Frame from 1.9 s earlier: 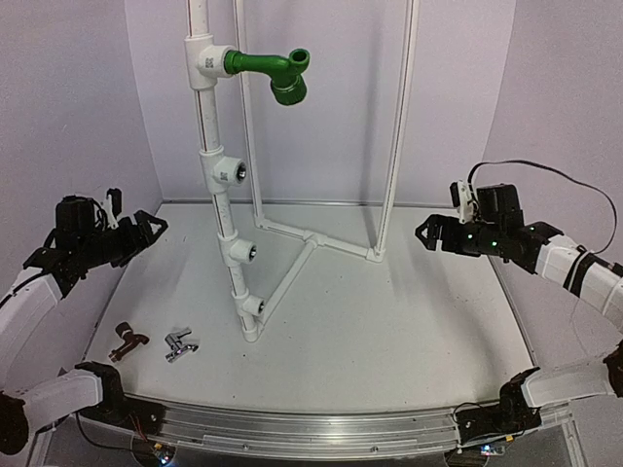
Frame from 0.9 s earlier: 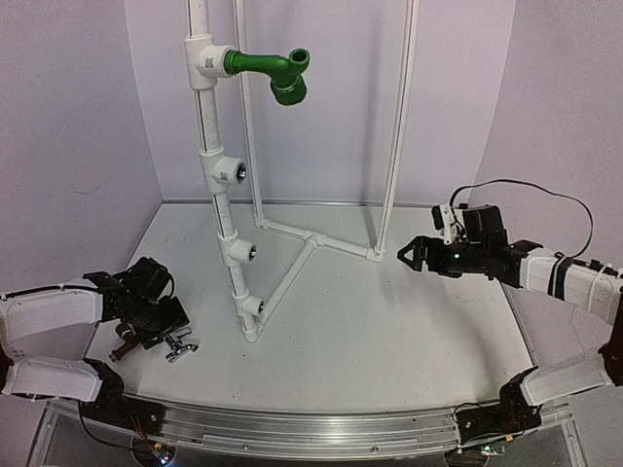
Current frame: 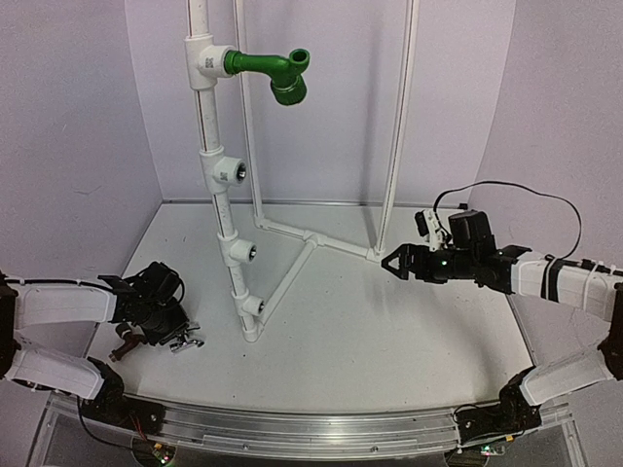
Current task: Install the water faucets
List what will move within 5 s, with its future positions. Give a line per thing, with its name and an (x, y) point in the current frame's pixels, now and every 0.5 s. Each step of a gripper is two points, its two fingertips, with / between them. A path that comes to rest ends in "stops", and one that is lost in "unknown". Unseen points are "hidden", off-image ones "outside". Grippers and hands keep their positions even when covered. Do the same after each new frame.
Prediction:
chrome lever faucet: (185, 338) (198, 285) (231, 239) (281, 239) (292, 243) (301, 246) (306, 233) (306, 227) (306, 230) (310, 236) (323, 240)
robot's left gripper: (173, 333)/(183, 326) (178, 298)/(187, 293) (235, 220)/(241, 216) (284, 226)/(289, 223) (294, 227)/(298, 224) (292, 232)/(301, 226) (285, 232)/(292, 223) (290, 235)/(292, 231) (292, 238)/(293, 236) (291, 238)/(292, 235) (223, 216)/(227, 205)
robot's right gripper: (381, 264)/(408, 266) (351, 275)/(377, 277) (306, 254)/(325, 261) (290, 249)/(302, 252) (285, 252)/(294, 254) (289, 256)/(291, 257) (299, 244)/(301, 245) (295, 242)/(297, 243) (292, 239)/(297, 241) (292, 237)/(295, 238) (316, 248)/(320, 245)

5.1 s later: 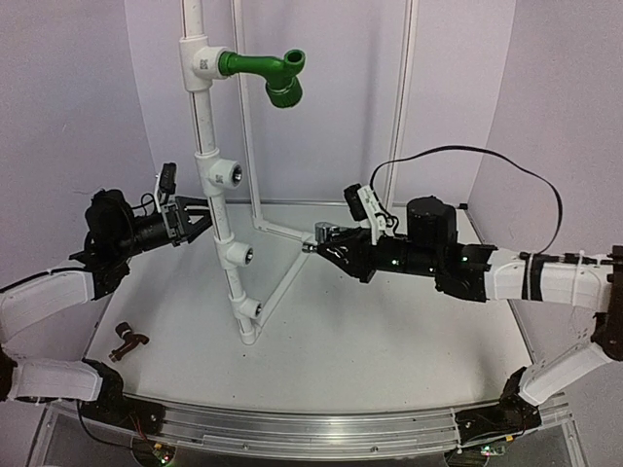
chrome lever faucet: (325, 239) (307, 231) (288, 222) (286, 194) (278, 188) (282, 177) (281, 177) (277, 180) (282, 177) (281, 174) (281, 164)
white pipe frame with green faucet: (263, 163) (270, 164) (276, 164) stops
robot's left gripper: (218, 211)/(220, 201) (219, 208)/(216, 207) (224, 203)/(224, 206) (223, 197)/(219, 207) (248, 202)/(246, 214) (252, 203)/(251, 211) (251, 203)/(251, 211) (250, 203)/(250, 211) (252, 203)/(251, 212) (252, 202)/(251, 211) (250, 199)/(250, 207)
robot's right gripper: (316, 249)/(320, 244) (301, 245)/(304, 232) (285, 235)/(287, 220) (288, 205)/(291, 189) (280, 193)/(283, 177) (284, 186)/(286, 171) (281, 186)/(284, 170) (276, 189)/(279, 175) (278, 187)/(282, 172) (274, 187)/(278, 173) (270, 180)/(275, 168)

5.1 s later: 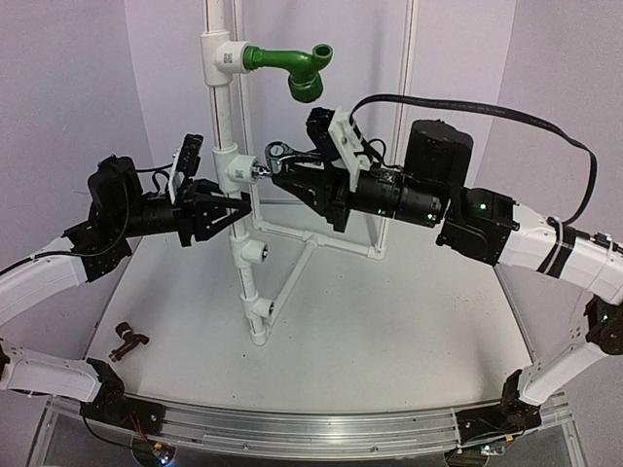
robot's left gripper: (250, 197)/(250, 205) (250, 194)/(250, 201) (247, 192)/(249, 200) (246, 190)/(248, 197) (234, 186)/(239, 193) (241, 184)/(246, 191) (238, 183)/(244, 189) (241, 184)/(246, 190) (243, 184)/(248, 190) stops
robot's right gripper: (269, 178)/(274, 166) (267, 172)/(273, 164) (262, 166)/(268, 166) (261, 159)/(264, 167) (246, 156)/(247, 168) (249, 155)/(252, 186) (328, 158)/(335, 203) (353, 207)/(376, 153) (317, 206)/(322, 154) (286, 194)/(287, 155) (273, 175)/(275, 149)

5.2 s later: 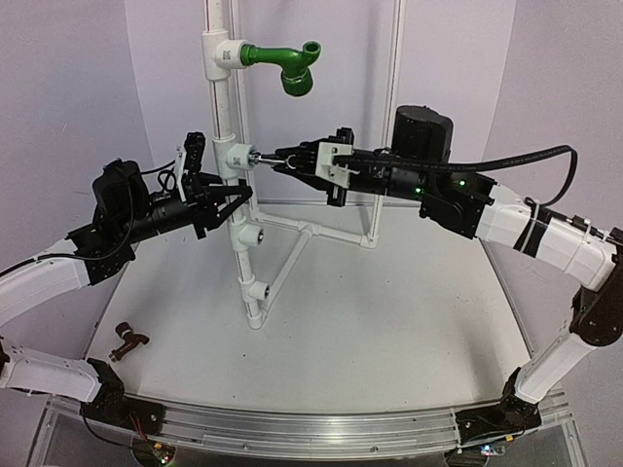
chrome lever faucet: (280, 158) (278, 160) (274, 164) (271, 168) (267, 166) (267, 165) (267, 165) (267, 165) (267, 165) (266, 160) (266, 149)
robot's right gripper: (271, 165)/(272, 154) (269, 164)/(271, 155) (268, 160)/(271, 156) (265, 154)/(267, 159) (261, 147)/(262, 163) (315, 140)/(321, 184) (352, 161)/(377, 118) (325, 189)/(333, 133) (285, 187)/(286, 142) (261, 178)/(262, 145) (258, 160)/(261, 148)

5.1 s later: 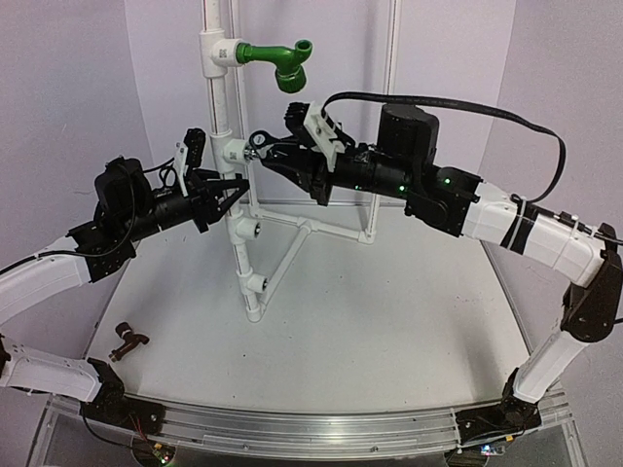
chrome lever faucet: (266, 147) (268, 149) (272, 153) (273, 156) (272, 157) (273, 157) (273, 163) (270, 164) stops
robot's right gripper: (257, 159)/(261, 148) (256, 151)/(262, 149) (265, 143)/(267, 157) (326, 134)/(348, 147) (304, 193)/(315, 134) (272, 189)/(279, 144) (264, 162)/(268, 154) (266, 153)/(267, 159) (298, 142)/(300, 172) (320, 169)/(340, 131) (295, 219)/(293, 151)

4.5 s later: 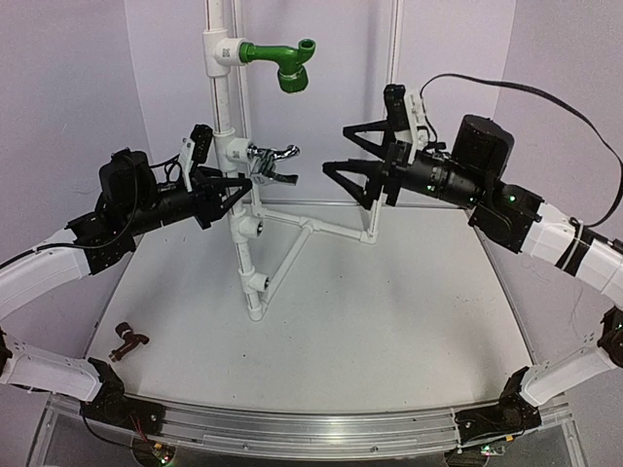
chrome lever faucet: (268, 164) (268, 164) (268, 164) (264, 164) (262, 162) (262, 161) (263, 151) (267, 140) (272, 145) (270, 159) (270, 161)
robot's right gripper: (320, 169)/(340, 131) (295, 219)/(293, 151) (264, 203)/(263, 155) (246, 179)/(249, 146) (244, 187)/(251, 134) (243, 190)/(248, 146) (247, 160)/(251, 150) (242, 154)/(248, 152) (248, 146)/(249, 155) (290, 150)/(307, 161) (288, 181)/(304, 134)

